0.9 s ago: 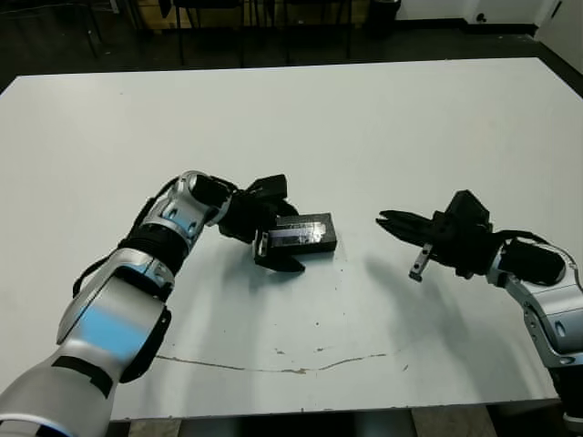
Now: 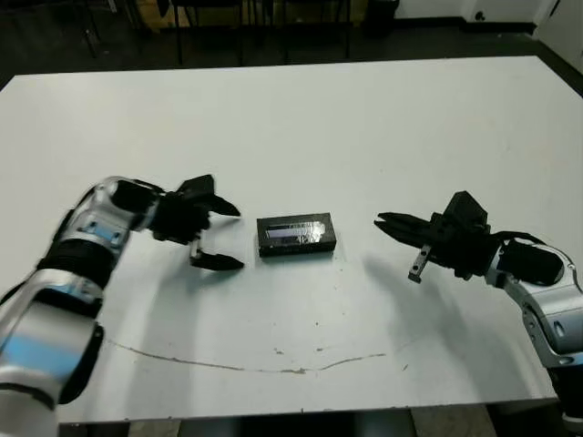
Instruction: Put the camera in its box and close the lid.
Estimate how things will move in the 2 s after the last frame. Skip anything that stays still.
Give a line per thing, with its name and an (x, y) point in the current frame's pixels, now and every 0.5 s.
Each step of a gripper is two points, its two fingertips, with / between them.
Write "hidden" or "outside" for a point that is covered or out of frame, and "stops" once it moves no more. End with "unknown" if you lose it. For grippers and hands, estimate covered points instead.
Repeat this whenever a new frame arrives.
left gripper: (244, 266)/(240, 216) (277, 221)/(266, 192) (311, 176)/(292, 168) (292, 241)/(297, 218) (292, 242)/(298, 218)
right gripper: (373, 222)/(377, 215) (377, 216)/(381, 209) (380, 209)/(384, 203) stops

